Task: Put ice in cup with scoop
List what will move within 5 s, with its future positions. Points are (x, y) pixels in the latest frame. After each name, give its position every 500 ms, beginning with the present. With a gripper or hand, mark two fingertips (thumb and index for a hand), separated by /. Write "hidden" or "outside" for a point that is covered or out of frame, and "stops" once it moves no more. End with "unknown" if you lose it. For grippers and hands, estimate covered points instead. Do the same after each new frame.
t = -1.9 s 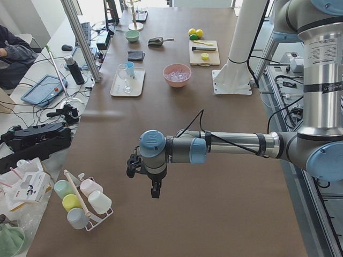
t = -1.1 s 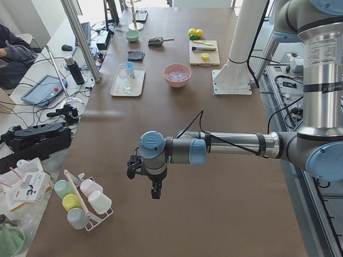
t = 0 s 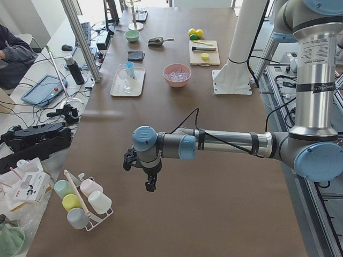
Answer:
metal scoop: (158, 41) (158, 41) (158, 41) (158, 41) (158, 41) (158, 41) (158, 41) (158, 41) (158, 38) (158, 34) (157, 31)
person's left hand: (0, 54)/(0, 58) (0, 58)/(0, 63) (5, 64)/(6, 70) (11, 72)/(12, 77) (15, 77)/(17, 82) (17, 78)/(20, 82) (17, 78)/(21, 82) (17, 77)/(21, 81) (17, 77)/(20, 81) (16, 77)/(20, 81) (13, 73)/(16, 77)
robot's left gripper: (154, 189)/(158, 170) (148, 172)/(155, 156) (149, 151)/(158, 138) (150, 139)/(161, 127) (152, 125)/(164, 115) (158, 110)/(170, 103) (162, 103)/(175, 97) (165, 95)/(178, 92) (168, 89)/(181, 88) (170, 88)/(183, 88) (169, 93)/(181, 93)
robot's right gripper: (170, 8)/(169, 5) (170, 13)/(169, 10) (171, 21)/(172, 18) (171, 32)/(173, 28) (169, 38)/(170, 33) (169, 46)/(169, 41) (169, 48)/(169, 43) (171, 47)/(171, 43) (171, 46)/(171, 45) (172, 41)/(172, 39) (172, 36)/(172, 34)

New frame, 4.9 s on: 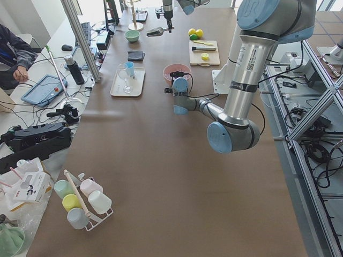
metal scoop: (158, 32) (156, 30) (154, 31) (157, 33) (162, 35) (166, 38) (170, 43) (172, 48) (172, 50) (173, 52) (174, 54)
person's left hand: (16, 77)/(19, 81) (4, 56)/(3, 61) (2, 49)/(0, 54) outside outside outside outside outside outside outside outside
robot's right gripper: (172, 36)/(171, 35) (171, 34)/(170, 33) (169, 34)/(167, 33) (173, 31)/(171, 30) (176, 30)/(174, 29) (174, 29)/(171, 28) (172, 35)/(170, 35) (175, 36)/(172, 36) (175, 38)/(172, 38) stops

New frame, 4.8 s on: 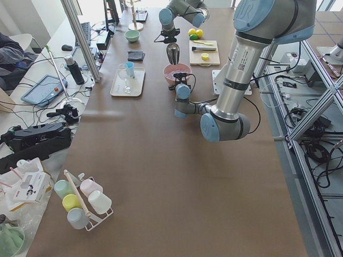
metal scoop: (173, 52) (174, 56) (176, 60) (177, 62) (178, 62) (178, 62) (177, 62) (175, 63) (174, 65) stops
robot's right gripper: (175, 39)/(173, 39) (177, 42)/(174, 42) (178, 45)/(175, 45) (180, 48)/(177, 48) (180, 47)/(177, 48) (180, 44)/(178, 44) (179, 43)/(177, 44) (178, 44)/(175, 45) (177, 49)/(174, 49) (177, 54)/(175, 54) (179, 55)/(176, 55)

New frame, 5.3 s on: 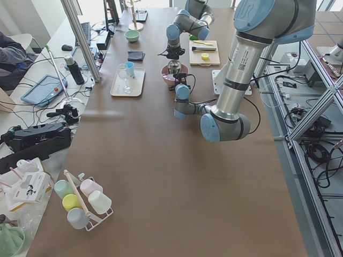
metal scoop: (174, 67) (173, 67) (173, 67) (172, 68) (170, 68) (169, 69) (166, 68) (159, 60) (152, 52) (147, 47) (142, 44)
robot's left gripper: (173, 87)/(184, 87) (169, 89)/(181, 88) (167, 90)/(179, 89) (167, 90)/(179, 89) (168, 90)/(180, 89) (168, 90)/(180, 89) (168, 90)/(180, 89) (168, 90)/(180, 89) (167, 91)/(179, 90) (163, 94)/(176, 92) (153, 101)/(166, 98)
robot's right gripper: (179, 58)/(177, 58) (180, 61)/(177, 60) (180, 61)/(178, 60) (179, 63)/(177, 62) (179, 65)/(176, 64) (178, 67)/(175, 66) (177, 67)/(175, 66) (172, 64)/(170, 63) (166, 56)/(164, 55) (159, 46)/(157, 46) (159, 44)/(157, 43)

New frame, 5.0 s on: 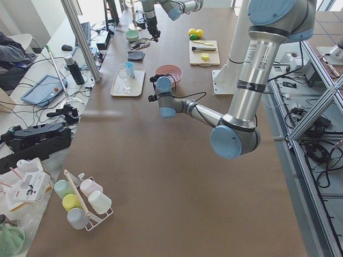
metal scoop: (142, 44) (141, 47) (139, 50) (138, 52) (137, 52) (137, 52) (137, 51) (136, 46) (142, 39) (149, 32) (154, 32)
robot's left gripper: (152, 102)/(165, 98) (144, 115)/(156, 109) (139, 128)/(150, 120) (138, 142)/(148, 131) (146, 168)/(152, 153) (151, 180)/(155, 161) (153, 183)/(155, 164) stops
robot's right gripper: (159, 44)/(157, 43) (158, 44)/(156, 43) (157, 45)/(155, 43) (155, 46)/(153, 44) (153, 45)/(152, 44) (153, 44)/(152, 42) (154, 42)/(152, 41) (152, 37)/(151, 35) (157, 31)/(156, 30) (167, 32)/(166, 31) (171, 37)/(170, 36)

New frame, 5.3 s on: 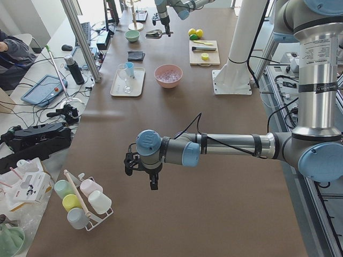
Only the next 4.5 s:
metal scoop: (156, 34) (158, 37) (161, 39) (163, 42) stops
robot's right gripper: (171, 40)/(171, 38) (172, 44)/(172, 43) (175, 46)/(175, 45) (177, 48)/(178, 47) (178, 49)/(178, 45) (175, 45)/(176, 40) (165, 25)/(164, 21) (164, 9)/(163, 4) (171, 7)/(170, 3) (172, 7)/(171, 3)

